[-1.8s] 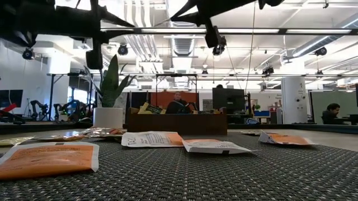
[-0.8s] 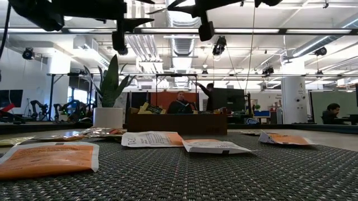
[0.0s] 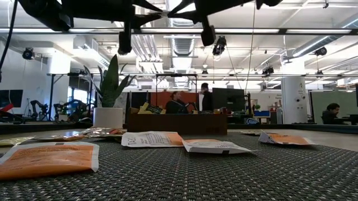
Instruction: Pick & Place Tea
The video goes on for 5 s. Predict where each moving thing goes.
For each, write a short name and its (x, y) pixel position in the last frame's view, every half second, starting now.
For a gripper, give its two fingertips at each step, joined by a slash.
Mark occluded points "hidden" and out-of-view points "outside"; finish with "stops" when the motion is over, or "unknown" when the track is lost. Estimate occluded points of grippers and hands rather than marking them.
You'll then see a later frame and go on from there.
yellow-green tea packet: (160, 13) (149, 28) (145, 44) (153, 39) (160, 32) (163, 35) (162, 30) (154, 11) (149, 3) (145, 1) (141, 0)
robot's left gripper: (161, 15)/(162, 11) (158, 17)/(158, 17) (137, 48)/(137, 48) (156, 37)/(156, 37) (162, 28)/(162, 27) (161, 25)/(161, 25) (147, 22)/(149, 19) (133, 6)/outside (132, 11)/(133, 2) (135, 9)/outside outside
robot's right gripper: (169, 17)/(169, 17) (169, 27)/(169, 28) (176, 16)/(177, 22) (162, 19)/(164, 24) (163, 27)/(164, 30) (165, 30)/(165, 30) (166, 32)/(166, 32) (153, 8)/(153, 8) (149, 4)/(149, 4) outside outside

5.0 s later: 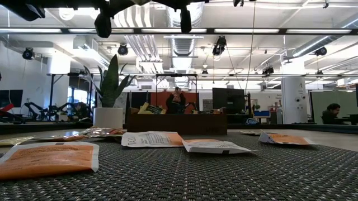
yellow-green tea packet: (141, 0) (143, 12) (144, 25) (143, 36) (149, 42) (149, 43) (150, 44) (150, 58) (148, 90) (149, 99) (149, 105)
robot's left gripper: outside outside (140, 22)/(140, 22) (142, 28)/(142, 28) (151, 34)/(151, 34) (149, 29)/(149, 29) (149, 32)/(149, 32) (130, 55)/(133, 52) (104, 45)/(107, 41) (101, 45)/(104, 41) (100, 46)/(103, 42)
robot's right gripper: outside (147, 8)/(148, 10) (165, 28)/(168, 37) (167, 16)/(168, 22) (160, 24)/(160, 29) (156, 33)/(157, 36) (156, 35)/(156, 35) (161, 49)/(161, 49) (154, 83)/(154, 83) (157, 95)/(157, 95) (158, 101)/(158, 101)

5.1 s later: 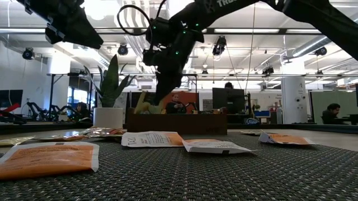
yellow-green tea packet: (149, 106) (148, 114) stops
robot's left gripper: (100, 46)/(103, 42) (100, 46)/(103, 42) (100, 46)/(103, 43) (100, 46)/(103, 42) (104, 57)/(106, 52) (129, 38)/(131, 29) (197, 54)/(202, 45) (256, 82)/(265, 75) (254, 112)/(264, 108) (249, 131)/(259, 129) (249, 136)/(259, 135)
robot's right gripper: (156, 102)/(156, 102) (152, 107)/(152, 107) (147, 99)/(148, 99) (166, 82)/(168, 84) (233, 89)/(236, 91) (274, 121)/(280, 122) (264, 129)/(269, 129) (262, 133)/(266, 135) (262, 132)/(264, 134) (260, 130)/(261, 132) (257, 129)/(258, 131)

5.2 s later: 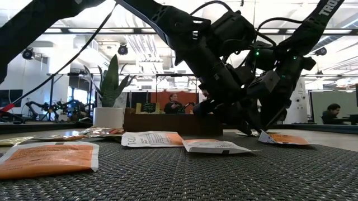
yellow-green tea packet: (251, 133) (250, 133) (249, 133) (248, 133) (249, 133) (251, 130) (252, 127) (248, 131) (245, 134) stops
robot's left gripper: (248, 137)/(258, 135) (247, 137)/(257, 136) (249, 129)/(259, 127) (250, 122)/(260, 120) (244, 141)/(254, 139) (243, 142)/(253, 140) (243, 127)/(253, 126) (239, 129)/(249, 127) (237, 137)/(246, 134) (236, 138)/(245, 136) (235, 139)/(245, 137)
robot's right gripper: (259, 130)/(259, 133) (254, 125)/(254, 126) (253, 127)/(253, 127) (255, 128)/(255, 128) (254, 126)/(254, 130) (248, 126)/(249, 130) (246, 115)/(246, 115) (248, 114)/(248, 114) (252, 122)/(252, 124) (253, 127)/(255, 132) (264, 129)/(267, 135)

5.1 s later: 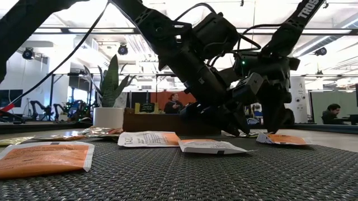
yellow-green tea packet: (244, 134) (244, 134) (244, 134) (244, 134) (244, 133) (243, 133) (241, 127) (228, 109) (197, 76) (147, 84) (145, 96)
robot's left gripper: (235, 139)/(245, 137) (236, 138)/(246, 136) (236, 138)/(246, 136) (236, 138)/(246, 136) (236, 138)/(246, 136) (236, 138)/(245, 136) (237, 135)/(246, 132) (217, 78)/(226, 75) (152, 32)/(160, 29) (104, 49)/(111, 44) (89, 57)/(95, 52)
robot's right gripper: (266, 127)/(269, 134) (262, 129)/(265, 136) (264, 128)/(267, 134) (265, 129)/(268, 135) (264, 132)/(268, 138) (256, 132)/(259, 137) (253, 135)/(253, 135) (241, 102)/(241, 102) (196, 78)/(196, 78) (151, 89)/(151, 89) (147, 103)/(147, 103)

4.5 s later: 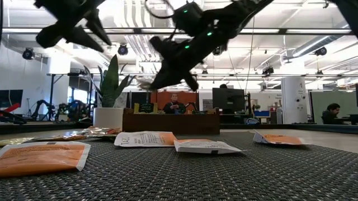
yellow-green tea packet: (147, 84) (145, 96) (142, 105) (137, 107) (137, 109) (136, 109) (134, 110) (132, 110) stops
robot's left gripper: (104, 49)/(111, 44) (89, 57)/(95, 52) (85, 58)/(90, 54) (85, 58)/(91, 54) (85, 58)/(91, 54) (88, 58)/(93, 53) (90, 59)/(96, 54) (91, 59)/(97, 54) (97, 85)/(103, 78) (109, 97)/(116, 90) (109, 106)/(119, 95)
robot's right gripper: (151, 89)/(151, 89) (147, 103)/(147, 103) (148, 107)/(149, 108) (145, 106)/(152, 109) (149, 100)/(155, 102) (135, 106)/(138, 108) (138, 105)/(141, 107) (135, 110)/(138, 112) (139, 95)/(142, 97) (152, 103)/(156, 105) (158, 105)/(162, 107)

